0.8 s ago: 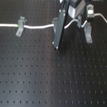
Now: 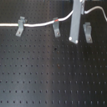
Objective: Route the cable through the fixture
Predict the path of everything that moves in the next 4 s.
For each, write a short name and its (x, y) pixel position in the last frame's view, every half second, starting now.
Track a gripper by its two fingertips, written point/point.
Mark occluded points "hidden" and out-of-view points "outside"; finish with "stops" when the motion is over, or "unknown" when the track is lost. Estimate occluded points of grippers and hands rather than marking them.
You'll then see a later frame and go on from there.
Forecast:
white cable: (59, 20) (59, 20) (59, 20) (59, 23) (59, 26) (57, 26) stops
robot gripper: (83, 14)/(83, 12) (85, 12)/(85, 10) (84, 16)/(84, 14) (83, 19)/(83, 17) (82, 23)/(82, 21) (81, 28)/(82, 26) (81, 28)/(81, 25) (81, 31)/(81, 29) (80, 34)/(80, 31)

